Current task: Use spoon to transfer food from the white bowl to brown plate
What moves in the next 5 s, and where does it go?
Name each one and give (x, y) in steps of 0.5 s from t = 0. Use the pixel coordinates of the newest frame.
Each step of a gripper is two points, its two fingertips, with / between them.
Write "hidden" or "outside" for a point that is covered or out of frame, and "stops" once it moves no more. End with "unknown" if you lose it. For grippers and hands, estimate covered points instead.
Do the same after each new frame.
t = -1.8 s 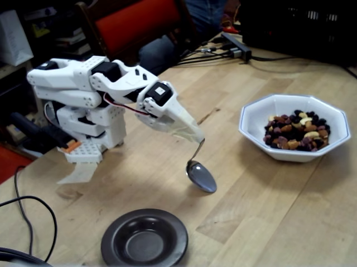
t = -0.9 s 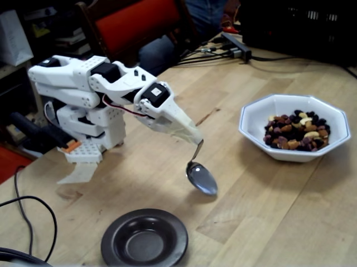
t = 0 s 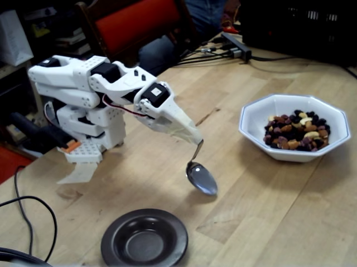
bent metal spoon: (200, 171) (200, 171) (200, 171) (200, 171) (200, 171) (200, 171) (202, 166) (207, 139) (212, 105) (232, 113) (251, 122)
white taped gripper: (202, 140)/(199, 144) (202, 140)/(199, 144) (202, 140)/(199, 144) (202, 140)/(199, 144) (202, 140)/(199, 144) (203, 139)/(199, 143) (203, 133)/(199, 137) (203, 103)/(198, 108) (201, 64)/(197, 70) (226, 71)/(222, 77) (252, 78)/(247, 83)

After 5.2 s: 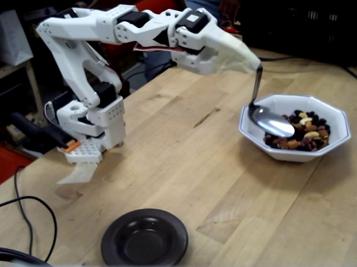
bent metal spoon: (266, 112) (267, 136) (255, 152) (260, 147) (269, 135) (265, 145) (273, 135) (282, 124) (286, 114) (287, 106) (288, 103)
white taped gripper: (261, 66)/(256, 72) (261, 92)/(255, 98) (252, 105)/(247, 110) (258, 103)/(253, 108) (266, 92)/(261, 97) (265, 107)/(261, 111) (271, 95)/(267, 100) (278, 84)/(274, 89) (281, 73)/(277, 78) (281, 68)/(277, 72) (281, 66)/(277, 70)

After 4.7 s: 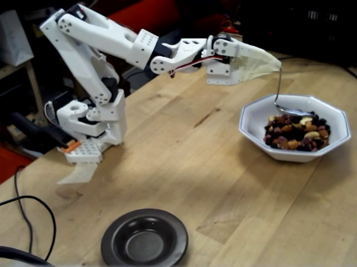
bent metal spoon: (288, 103) (288, 103) (288, 103) (287, 104) (285, 108) (283, 112) (282, 115) (282, 116) (282, 116) (280, 119) (272, 132)
white taped gripper: (281, 66)/(277, 70) (281, 66)/(277, 70) (281, 66)/(277, 70) (281, 67)/(277, 71) (280, 72)/(276, 77) (279, 78)/(275, 82) (278, 82)/(274, 86) (278, 83)/(274, 87) (278, 83)/(274, 87) (277, 87)/(273, 91) (271, 100)/(267, 103)

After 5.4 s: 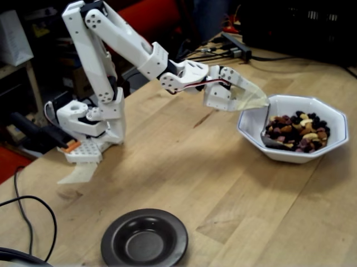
bent metal spoon: (270, 136) (271, 137) (272, 137) (275, 135) (277, 135) (285, 134) (296, 132) (297, 127) (300, 116) (302, 107) (311, 86)
small portion of dried fruit: (302, 146) (302, 146) (302, 146) (303, 145) (305, 145) (308, 143) (313, 140) (313, 134) (313, 124) (317, 116) (328, 93)
white taped gripper: (269, 102)/(266, 106) (272, 104)/(268, 108) (273, 104)/(269, 108) (280, 103)/(276, 107) (283, 102)/(279, 107) (291, 102)/(287, 106) (301, 100)/(296, 104) (300, 95)/(296, 99) (300, 84)/(295, 89) (302, 75)/(297, 80) (304, 51)/(300, 56)

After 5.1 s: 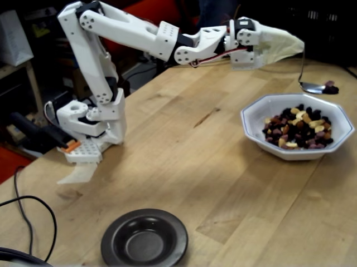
bent metal spoon: (312, 81) (309, 111) (297, 141) (274, 172) (233, 199) (193, 222) (171, 224) (159, 214) (148, 204) (142, 205) (136, 210)
small portion of dried fruit: (330, 88) (328, 121) (318, 155) (294, 189) (249, 221) (206, 248) (181, 250) (168, 237) (155, 224) (149, 226) (141, 231)
white taped gripper: (304, 46)/(300, 52) (301, 69)/(297, 75) (291, 92)/(286, 98) (270, 117)/(264, 123) (231, 140)/(224, 146) (194, 160)/(186, 166) (173, 163)/(164, 169) (161, 156)/(153, 161) (149, 149)/(141, 154) (146, 153)/(138, 158) (144, 161)/(136, 166)

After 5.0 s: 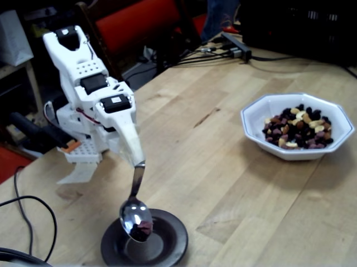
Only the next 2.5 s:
bent metal spoon: (136, 210) (130, 208) (122, 207) (115, 207) (112, 197) (108, 172)
small portion of dried fruit: (141, 231) (135, 228) (138, 237) (149, 251) stops
white taped gripper: (144, 161)/(136, 166) (141, 162)/(133, 166) (138, 164)/(131, 166) (138, 165)/(130, 166) (136, 153)/(129, 155) (134, 122)/(126, 125)

